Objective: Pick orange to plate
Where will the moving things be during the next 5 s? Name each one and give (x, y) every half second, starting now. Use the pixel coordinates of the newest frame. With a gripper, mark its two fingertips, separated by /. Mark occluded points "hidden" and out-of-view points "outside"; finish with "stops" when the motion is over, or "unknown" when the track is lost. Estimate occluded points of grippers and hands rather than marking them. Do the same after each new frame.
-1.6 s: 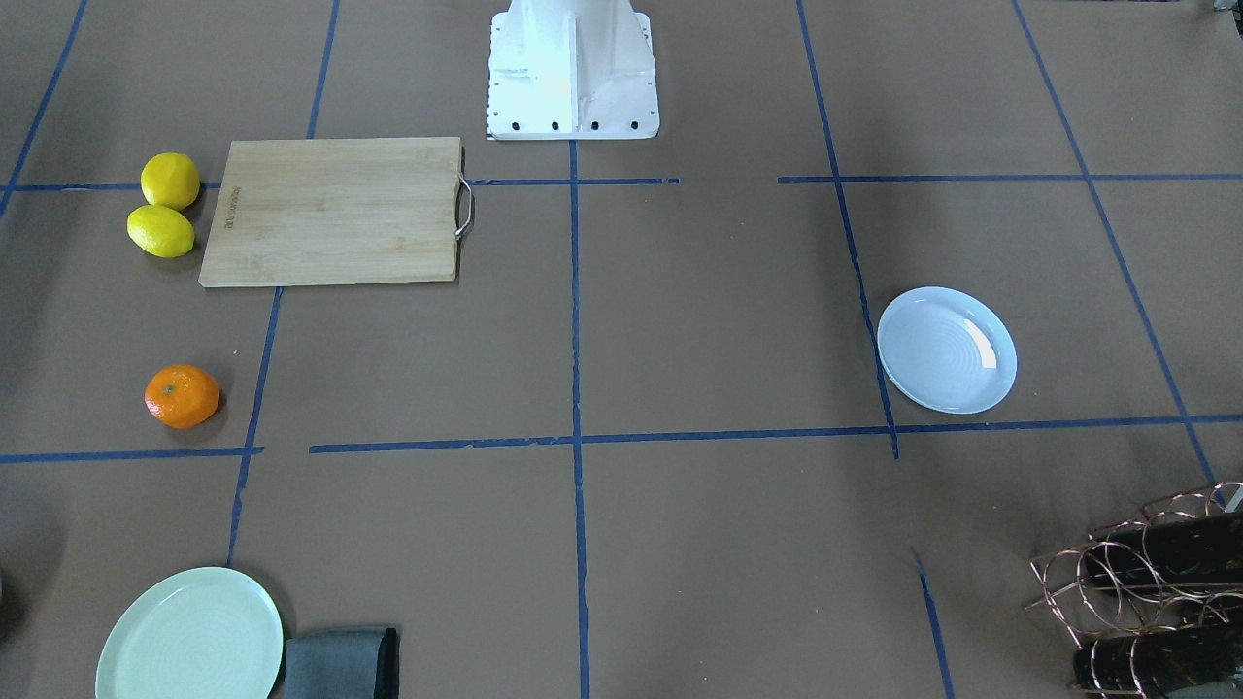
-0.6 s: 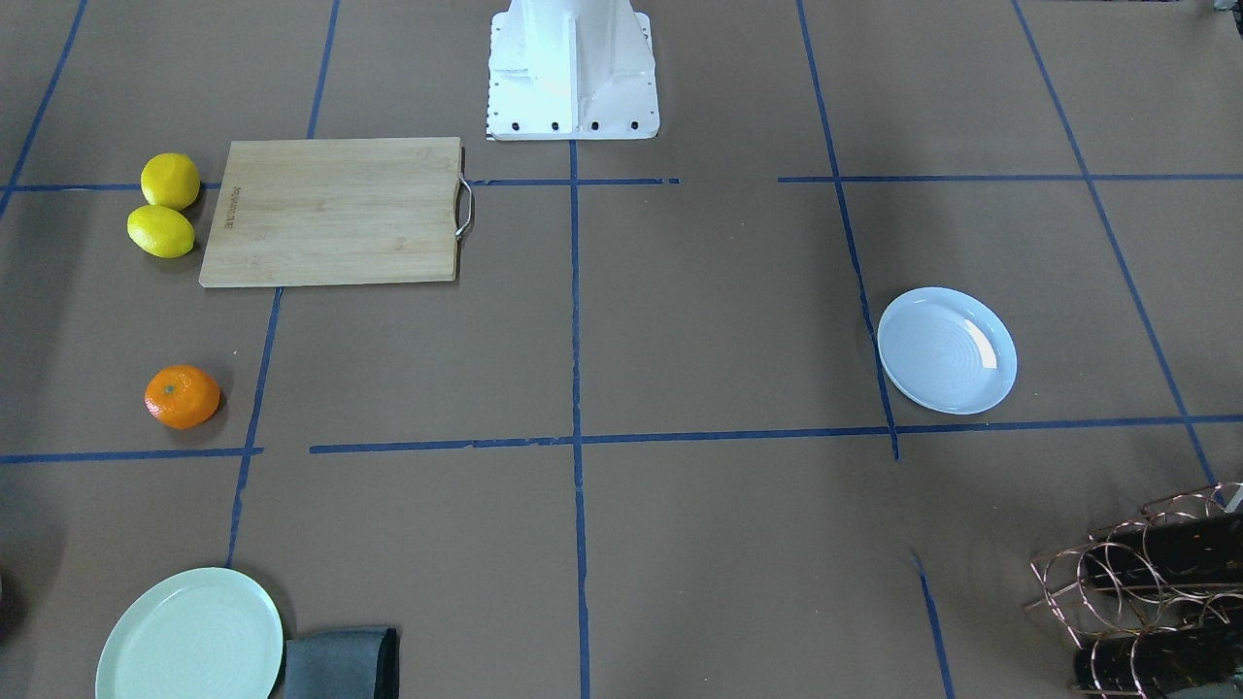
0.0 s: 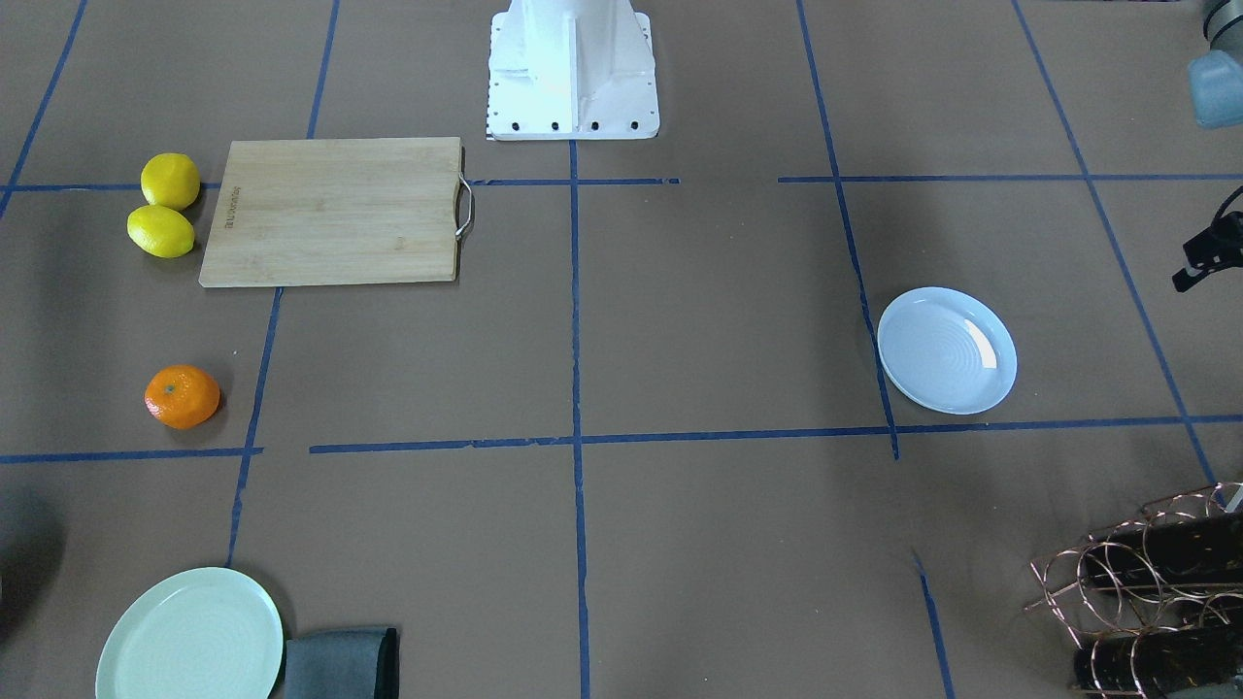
pale blue plate: (946, 349) (946, 349) (946, 349) (945, 350) (940, 351) (935, 351) (897, 368) (843, 383) (741, 388) (638, 393) (575, 396)
robot's left gripper: outside/(1173, 288) (1134, 319)/(1071, 319) (1052, 331)/(1000, 333) (1029, 339)/(982, 342) (1013, 345)/(973, 348) (995, 346)/(985, 346) (986, 336)/(984, 336) (891, 357)/(890, 357) (692, 362)/(691, 363) (643, 365)/(640, 366) (681, 361)/(636, 360)
robot's right gripper: outside outside outside outside outside outside outside outside outside (6, 345)/outside (70, 350)/outside

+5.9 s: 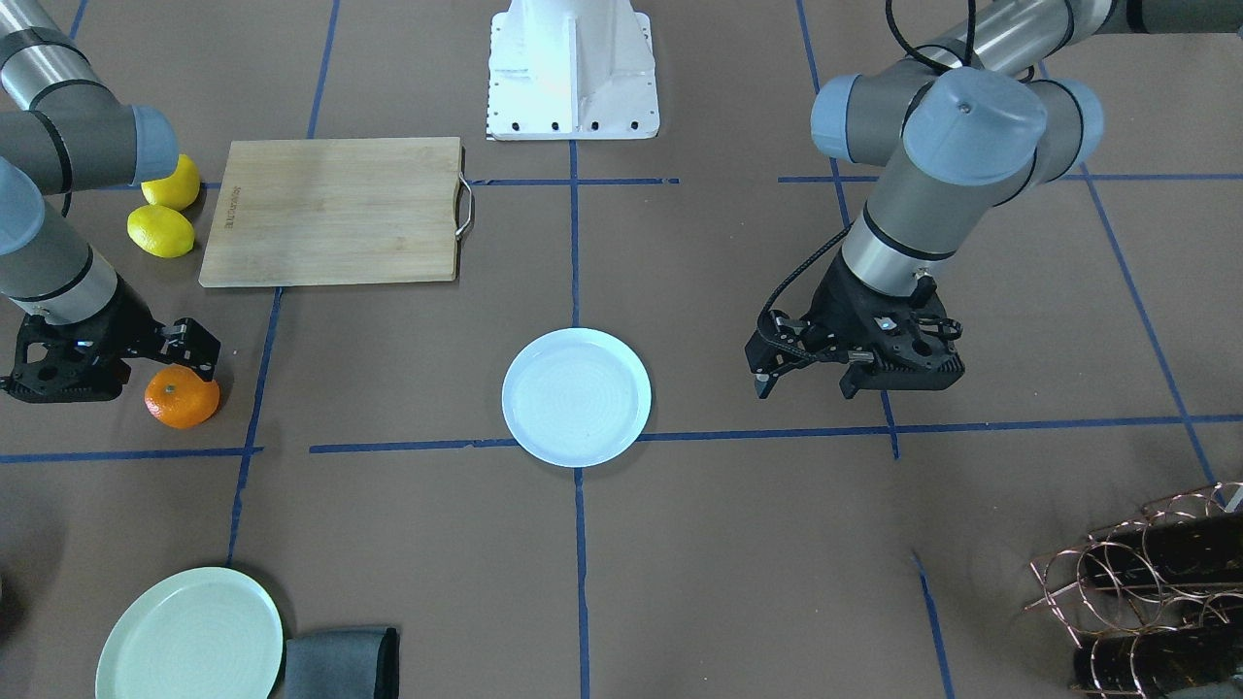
orange: (183, 396) (183, 396) (184, 397) (193, 401) (235, 406) (351, 398) (467, 390) (559, 384) stops
robot's left gripper: (840, 392)/(763, 390) (844, 392)/(766, 390) (844, 392)/(766, 390) (863, 398)/(784, 397) (956, 418)/(871, 410) (1032, 426)/(945, 420) (1051, 426)/(963, 421) (1057, 414)/(970, 408) (1200, 397)/(1099, 384) outside outside
robot's right gripper: (208, 372)/(132, 375) (223, 389)/(149, 392) (225, 396)/(151, 398) (224, 399)/(163, 402) (333, 396)/(271, 398) (533, 382)/(474, 380) (590, 383)/(530, 379) (599, 396)/(525, 390) (422, 387)/(331, 384) (104, 369)/outside outside

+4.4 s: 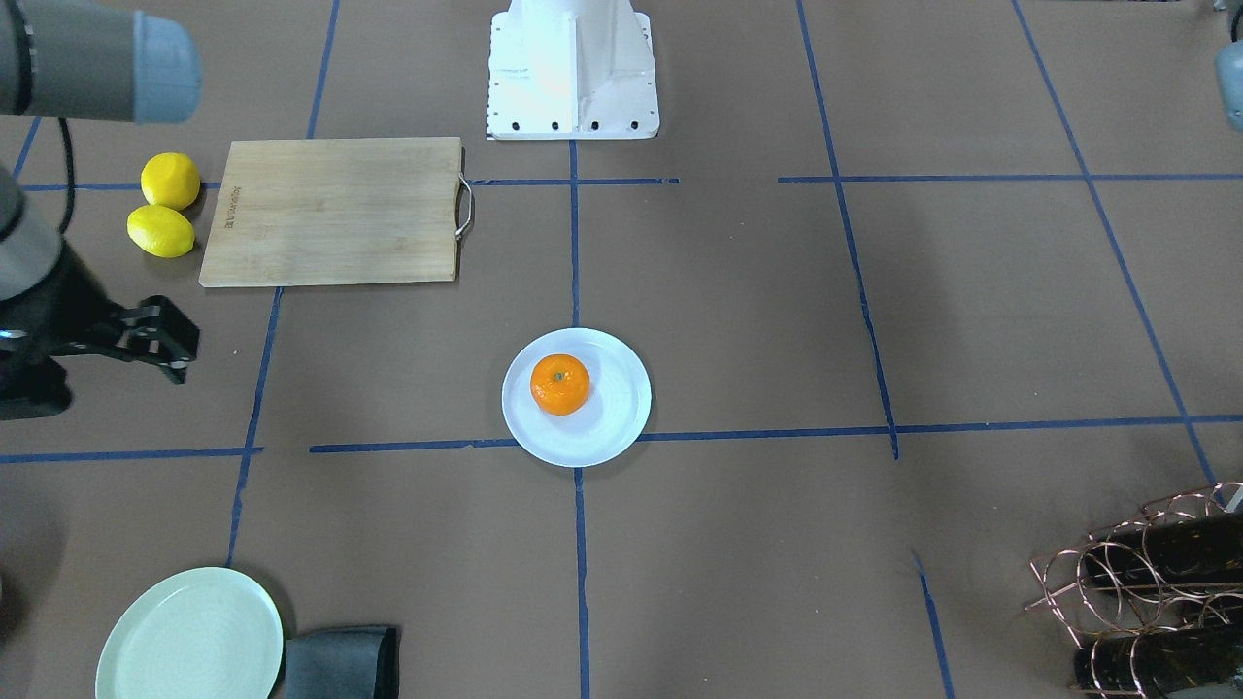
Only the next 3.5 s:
robot's right gripper: (177, 371)/(68, 379) outside outside outside outside stops

